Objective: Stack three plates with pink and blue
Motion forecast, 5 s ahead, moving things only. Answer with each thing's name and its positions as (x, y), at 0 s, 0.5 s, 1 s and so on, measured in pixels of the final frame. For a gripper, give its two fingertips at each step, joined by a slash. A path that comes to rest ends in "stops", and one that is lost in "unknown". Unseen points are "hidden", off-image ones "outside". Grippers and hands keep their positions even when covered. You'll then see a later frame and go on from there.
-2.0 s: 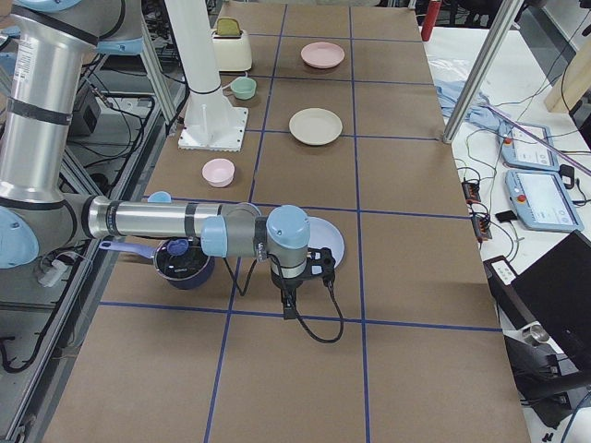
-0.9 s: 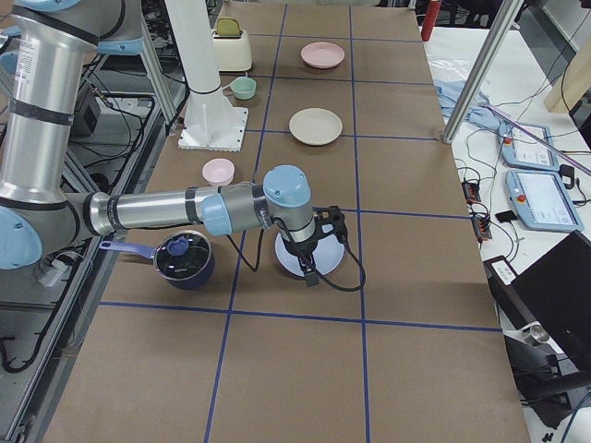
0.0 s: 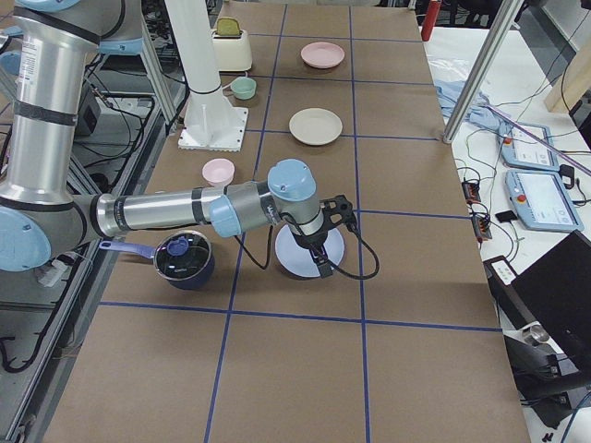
pink plate: (322, 54) (322, 54) (322, 54) (322, 56) (321, 58) (321, 60) (321, 61) (329, 74) (319, 99) (315, 116) (314, 123)
robot's left gripper: outside (346, 19)/(337, 24) (333, 37)/(327, 43) (327, 48)/(323, 55) (326, 55)/(323, 60) (327, 58)/(327, 58) (330, 57)/(329, 57) (335, 65)/(335, 65) (322, 89)/(322, 90) (315, 107)/(315, 107) (316, 105)/(315, 108)
robot's right gripper: (315, 245)/(327, 273) (320, 230)/(328, 259) (321, 224)/(328, 252) (321, 224)/(328, 252) (322, 224)/(328, 252) (322, 224)/(328, 252) (321, 224)/(328, 253) (321, 226)/(327, 254) stops

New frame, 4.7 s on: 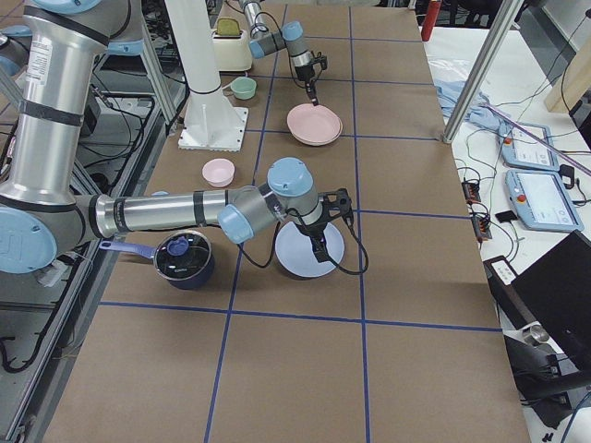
light blue plate: (309, 246) (309, 246) (309, 246) (309, 246) (309, 246) (311, 239) (322, 197) (327, 165) (322, 149) (318, 132) (316, 124)
robot's left gripper: (315, 110)/(315, 110) (316, 93)/(312, 99) (314, 75)/(308, 81) (314, 74)/(307, 80) (314, 74)/(307, 80) (314, 74)/(307, 80) (314, 74)/(307, 80) (314, 73)/(308, 80) (326, 61)/(318, 68) (330, 55)/(322, 62) (330, 56)/(322, 63)
robot's right gripper: (320, 228)/(326, 257) (319, 232)/(324, 260) (313, 240)/(313, 267) (305, 258)/(306, 283) (303, 265)/(303, 285) (304, 271)/(305, 274) (316, 231)/(316, 232) (332, 169)/(332, 170) (319, 137)/(319, 137) (312, 133)/(311, 137) (325, 124)/(322, 139)

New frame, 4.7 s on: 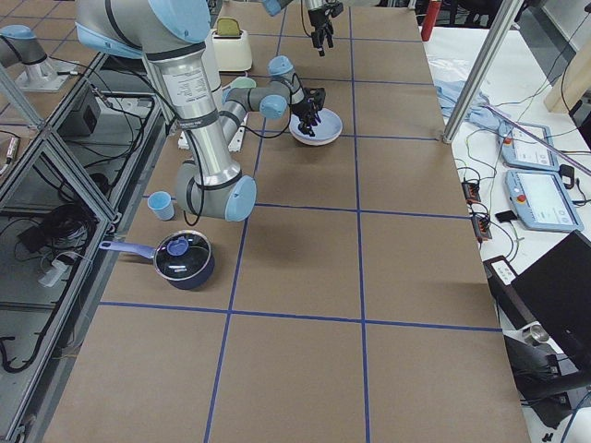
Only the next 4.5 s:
robot's left gripper: (330, 55)/(322, 62) (330, 57)/(323, 64) (334, 50)/(328, 58) (346, 24)/(339, 33) (343, 4)/(336, 14) outside/(330, 1) outside/(318, 3) stops
robot's right gripper: (315, 128)/(313, 137) (336, 127)/(333, 144) (353, 167)/(359, 186) (337, 233)/(347, 259) (295, 287)/(297, 320) (293, 291)/(294, 325) stops

